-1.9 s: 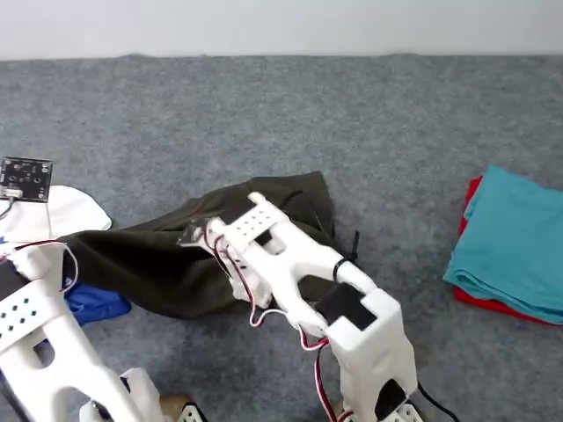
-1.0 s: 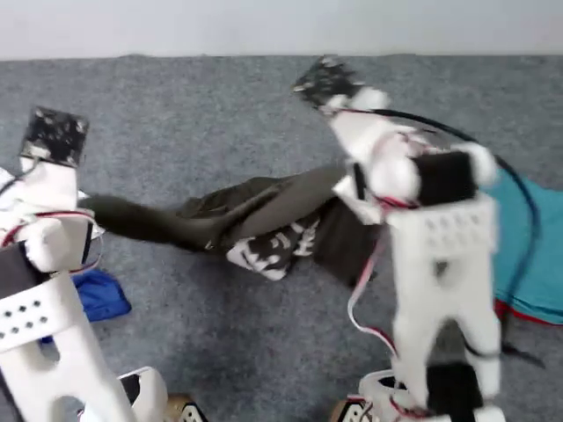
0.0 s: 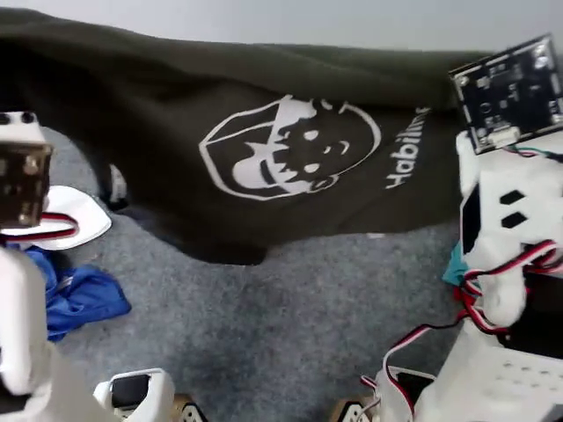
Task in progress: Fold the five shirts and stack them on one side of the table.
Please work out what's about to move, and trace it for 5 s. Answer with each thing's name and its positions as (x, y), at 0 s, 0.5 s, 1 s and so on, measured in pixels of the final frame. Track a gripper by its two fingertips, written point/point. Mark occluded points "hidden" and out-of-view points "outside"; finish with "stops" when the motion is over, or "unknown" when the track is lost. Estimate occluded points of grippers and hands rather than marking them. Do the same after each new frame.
dark olive T-shirt: (238, 136) (183, 202) (227, 263) (234, 266) (242, 269) (245, 271) (245, 270) (245, 267) stops
left gripper: (0, 22)/(8, 25) (0, 75)/(7, 77) (113, 199)/(121, 203) (123, 217)/(130, 221) (133, 235)/(140, 239) (137, 242)/(144, 246) (137, 242)/(144, 246) (135, 237)/(142, 241) (131, 228)/(138, 233) stops
right gripper: (465, 83)/(473, 76) (399, 182)/(406, 176) (339, 268)/(345, 262) (338, 288)/(346, 277) (337, 307)/(347, 292) (329, 318)/(340, 302) (332, 313)/(340, 303) (340, 296)/(345, 290) (344, 276)/(349, 270) (354, 292)/(362, 280) (358, 306)/(368, 291)

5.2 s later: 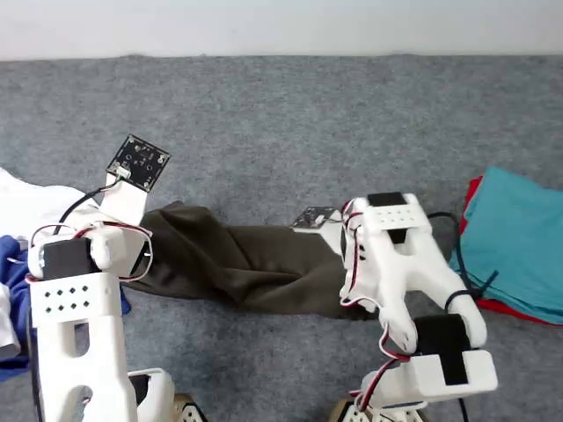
dark olive T-shirt: (248, 265) (250, 266) (250, 266) (233, 254) (220, 246) (220, 252) (220, 252) (221, 252) (223, 252) stops
left gripper: (131, 228)/(138, 232) (131, 228)/(138, 232) (131, 228)/(138, 232) (114, 183)/(121, 187) (103, 151)/(111, 156) (114, 166)/(122, 170) (116, 168)/(124, 172) (117, 169)/(125, 174) (118, 172)/(126, 177) (120, 175)/(128, 180) (121, 177)/(129, 181)
right gripper: (358, 308)/(368, 294) (370, 304)/(376, 298) (381, 287)/(386, 280) (404, 235)/(410, 228) (406, 207)/(414, 197) (333, 271)/(345, 255) (294, 312)/(305, 296) (291, 313)/(300, 299) (291, 306)/(299, 294) (292, 298)/(298, 289) (292, 295)/(298, 285)

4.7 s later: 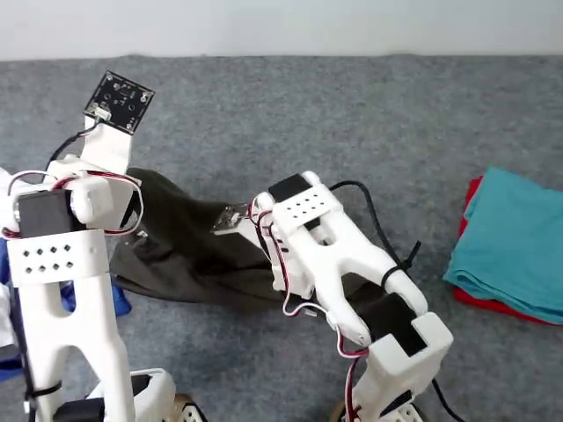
dark olive T-shirt: (227, 251) (228, 255) (229, 258) (230, 258) (239, 257) (249, 207) (244, 188) (216, 213) (188, 238) (174, 253) (180, 253)
left gripper: (121, 177)/(128, 181) (121, 177)/(129, 182) (121, 178)/(129, 182) (119, 175)/(127, 180) (112, 168)/(120, 172) (61, 128)/(70, 132) (32, 115)/(41, 118) (36, 143)/(45, 146) (40, 171)/(48, 174) (44, 192)/(52, 195) (48, 202)/(55, 206)
right gripper: (292, 295)/(298, 287) (291, 295)/(299, 284) (290, 295)/(299, 282) (295, 278)/(301, 271) (319, 215)/(325, 208) (414, 161)/(422, 155) (457, 137)/(466, 129) (422, 159)/(433, 147) (387, 180)/(401, 164) (349, 200)/(363, 183) (307, 216)/(318, 204)

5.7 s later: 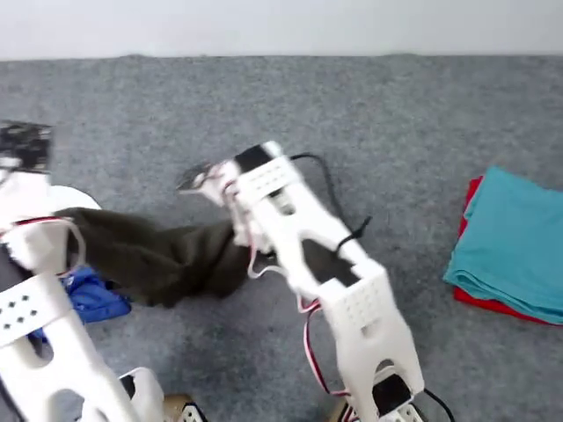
dark olive T-shirt: (189, 253) (248, 246) (246, 244) (246, 243) (246, 242) (246, 241) (238, 234) (242, 197) (244, 175) (246, 154) (255, 209)
left gripper: (53, 217)/(60, 221) (111, 217)/(118, 221) (98, 226)/(105, 229) (97, 226)/(104, 229) (97, 226)/(104, 229) (97, 226)/(104, 229) (80, 196)/(87, 200) (68, 120)/(77, 123) (36, 92)/(44, 95) (4, 65)/(12, 68) (0, 117)/(5, 114)
right gripper: (249, 239)/(254, 233) (296, 222)/(307, 212) (267, 261)/(278, 245) (264, 257)/(272, 244) (260, 252)/(267, 243) (259, 243)/(265, 236) (285, 186)/(291, 179) (361, 127)/(368, 121) (414, 109)/(422, 103) (468, 91)/(476, 84) (549, 137)/(558, 131)

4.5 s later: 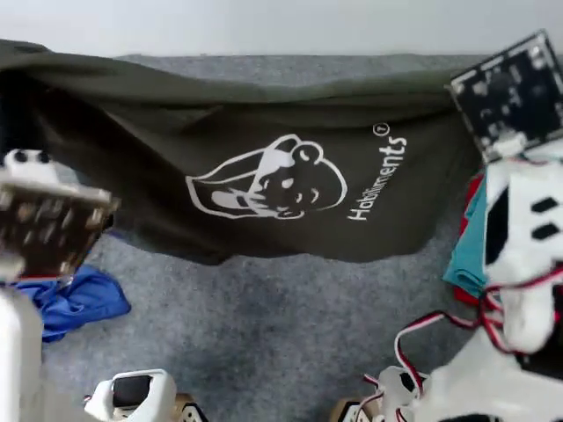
dark olive T-shirt: (246, 154) (255, 209) (268, 226) (286, 215) (286, 174) (286, 210) (284, 221) (283, 231) stops
left gripper: (4, 65)/(12, 68) (0, 117)/(5, 114) (47, 111)/(55, 116) (160, 105)/(167, 110) (175, 63)/(182, 69) (180, 133)/(187, 138) (168, 197)/(175, 203) (158, 255)/(164, 260) (155, 265)/(168, 276) (145, 251)/(166, 270) (144, 201)/(172, 209)
right gripper: (468, 91)/(476, 84) (549, 137)/(558, 131) (447, 143)/(454, 137) (418, 107)/(425, 101) (415, 81)/(422, 75) (419, 136)/(425, 130) (420, 191)/(425, 185) (422, 237)/(427, 231) (423, 245)/(435, 233) (422, 241)/(440, 223) (394, 189)/(416, 178)

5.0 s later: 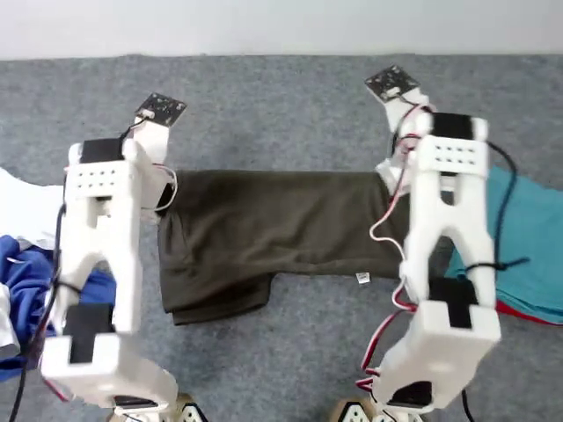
left gripper: (144, 201)/(172, 209) (168, 198)/(191, 203) (169, 189)/(188, 193) (162, 176)/(181, 180) (76, 184)/(94, 180) (11, 225)/(21, 218) (0, 235)/(8, 227) stops
right gripper: (394, 189)/(416, 178) (376, 193)/(398, 188) (403, 188)/(422, 186) (403, 181)/(420, 178) (324, 203)/(341, 192) (209, 272)/(222, 256) (182, 284)/(194, 268) (179, 280)/(190, 265) (177, 270)/(187, 255) (177, 301)/(188, 287) (180, 303)/(188, 293)

